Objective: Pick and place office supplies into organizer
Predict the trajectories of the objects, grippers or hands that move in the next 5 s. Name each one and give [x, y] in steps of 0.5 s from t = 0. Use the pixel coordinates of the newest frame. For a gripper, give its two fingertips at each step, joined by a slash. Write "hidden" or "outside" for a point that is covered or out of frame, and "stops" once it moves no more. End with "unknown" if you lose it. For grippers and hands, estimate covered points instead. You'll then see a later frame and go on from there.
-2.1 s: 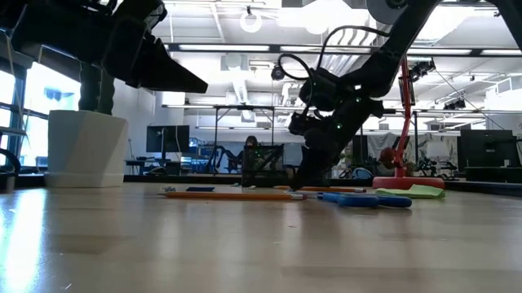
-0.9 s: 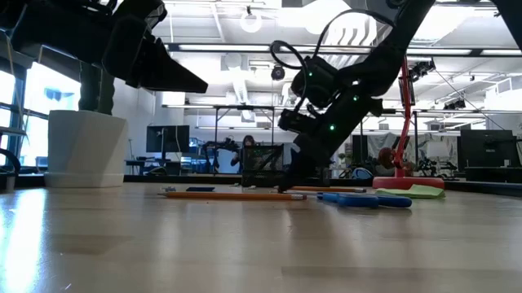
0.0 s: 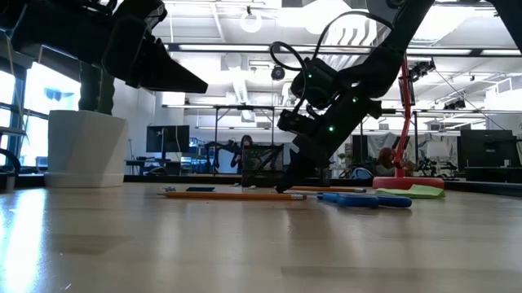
robot's right gripper: [281, 194]/[282, 193] [279, 193]/[280, 192] [278, 187]/[279, 187] [260, 151]/[261, 151] [266, 145]/[268, 145] [268, 146]/[271, 145] [259, 142]/[262, 143] [251, 157]/[251, 157] [256, 168]/[255, 169] [257, 169]/[255, 170] [264, 174]/[261, 173]

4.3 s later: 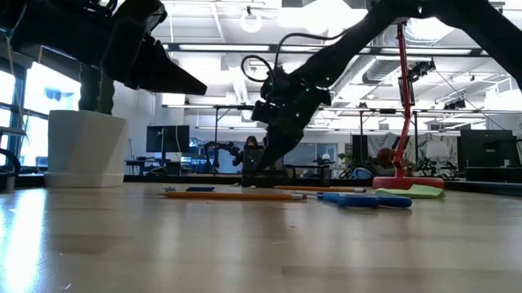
robot's left gripper: [206, 91]/[207, 91] [206, 91]/[207, 91] [207, 89]/[208, 88] [205, 93]/[206, 94] [205, 93]/[207, 94] [203, 99]/[204, 101] [201, 101]/[203, 103] [189, 114]/[192, 117] [177, 130]/[180, 130] [171, 123]/[174, 123] [190, 106]/[193, 105]
robot's right gripper: [258, 170]/[256, 171] [264, 174]/[262, 174] [265, 175]/[261, 174] [265, 163]/[262, 164] [259, 156]/[255, 155] [259, 174]/[255, 173] [261, 173]/[256, 173] [273, 174]/[268, 176] [312, 175]/[309, 179] [325, 157]/[325, 160] [341, 172]/[341, 173]

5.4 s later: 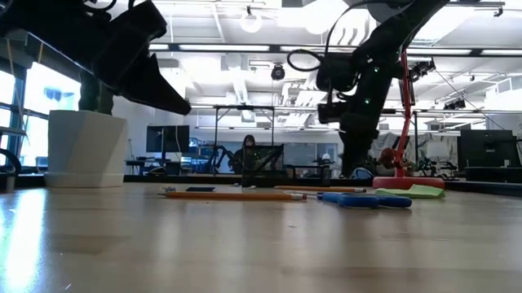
orange pencil: [321, 189] [321, 189] [321, 189] [321, 189] [320, 189] [318, 189] [318, 189] [328, 189] [319, 176] [302, 136] [291, 119]
robot's right gripper: [345, 175]/[346, 176] [357, 188]/[358, 187] [341, 183]/[342, 181] [336, 195]/[339, 192] [343, 196]/[344, 195] [343, 196]/[344, 196] [343, 197]/[344, 196] [352, 191]/[352, 191] [341, 176]/[341, 175] [326, 125]/[326, 124] [313, 115]/[313, 114]

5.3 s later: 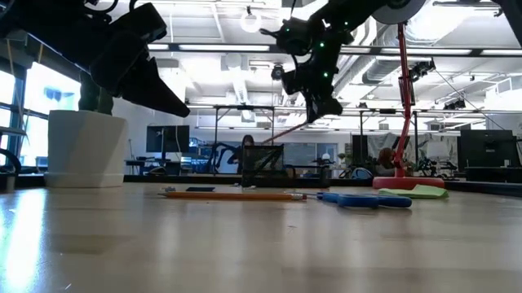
orange pencil: [286, 133] [285, 136] [283, 138] [282, 139] [282, 130] [278, 140] [275, 150] [273, 154] stops
robot's right gripper: [309, 122]/[309, 122] [306, 117]/[305, 117] [299, 119]/[298, 118] [301, 129]/[301, 128] [304, 117]/[303, 117] [302, 128]/[301, 128] [294, 131]/[290, 128] [289, 118]/[290, 114] [285, 127]/[289, 129] [303, 136]/[308, 135] [308, 140]/[312, 138]

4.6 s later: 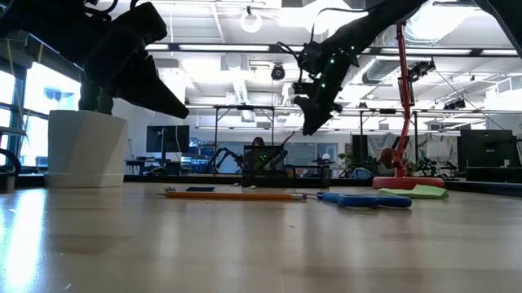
robot's left gripper: [188, 114]/[189, 114] [186, 116]/[187, 116] [182, 122]/[183, 121] [181, 119]/[182, 118] [204, 91]/[205, 87] [244, 124]/[243, 121] [265, 181]/[263, 183] [262, 192]/[261, 194] [263, 192]/[263, 193] [259, 195]/[259, 196] [254, 205]/[254, 205]
robot's right gripper: [304, 135]/[308, 135] [305, 139]/[309, 138] [306, 136]/[307, 135] [318, 133]/[319, 133] [330, 127]/[330, 128] [330, 117]/[329, 118] [335, 119]/[334, 119] [336, 123]/[335, 123] stops

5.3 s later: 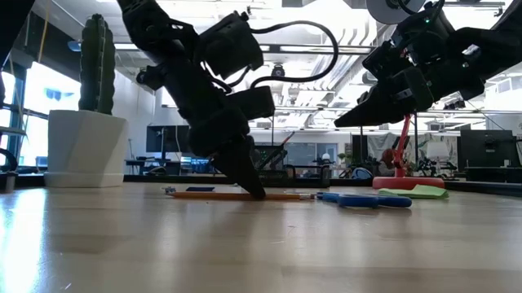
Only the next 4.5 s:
orange pencil: [241, 196] [233, 201] [227, 204] [225, 205] [222, 206] [205, 210] [194, 210] [192, 210] [198, 208] [201, 208]
robot's left gripper: [259, 197]/[259, 197] [272, 153]/[272, 153] [268, 148]/[268, 148] [258, 183]/[249, 180] [245, 200]/[239, 200] [252, 190]/[246, 190] [231, 206]/[219, 207] [229, 218]/[219, 221] [235, 229]/[234, 229] [234, 230]/[233, 230]
robot's right gripper: [336, 124]/[336, 124] [336, 125]/[336, 125] [337, 126]/[336, 126] [337, 125]/[337, 126] [336, 126]/[336, 126] [339, 131]/[338, 131] [342, 133]/[342, 133] stops

